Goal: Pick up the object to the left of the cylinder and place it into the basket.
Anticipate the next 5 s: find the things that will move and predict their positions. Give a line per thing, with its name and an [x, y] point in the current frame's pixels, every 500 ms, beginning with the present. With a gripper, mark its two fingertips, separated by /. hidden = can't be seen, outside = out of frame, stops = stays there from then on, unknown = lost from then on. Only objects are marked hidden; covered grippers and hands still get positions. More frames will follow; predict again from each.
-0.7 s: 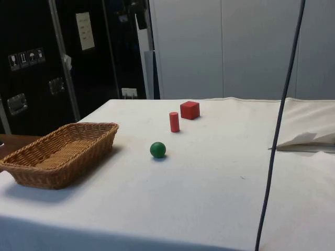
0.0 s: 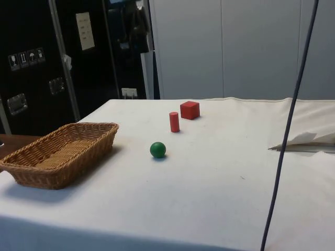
black robot gripper: [127, 56]/[144, 51] [133, 73]/[149, 66] [140, 90]/[154, 81] [145, 106]/[158, 96] [146, 121]/[159, 108] [148, 136]/[160, 121] [149, 148]/[161, 132] [151, 152]/[162, 136] [152, 155]/[162, 141] [154, 158]/[161, 146] [151, 153]/[157, 145]

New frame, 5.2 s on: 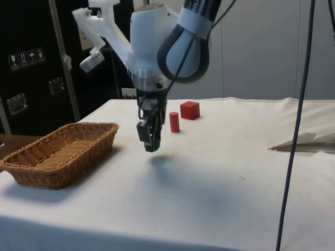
green ball: [152, 143] [142, 133] [127, 122] [108, 116] [87, 111] [70, 111] [66, 130] [73, 148] [75, 146] [77, 150] [79, 153]
black robot gripper: [149, 150]/[155, 142] [139, 140]/[146, 131] [123, 129]/[131, 120] [103, 122]/[112, 115] [82, 117]/[92, 110] [64, 116]/[76, 110] [61, 136]/[72, 129] [68, 155]/[77, 147] [61, 162]/[83, 145] [58, 154]/[81, 137] [55, 143]/[78, 127]

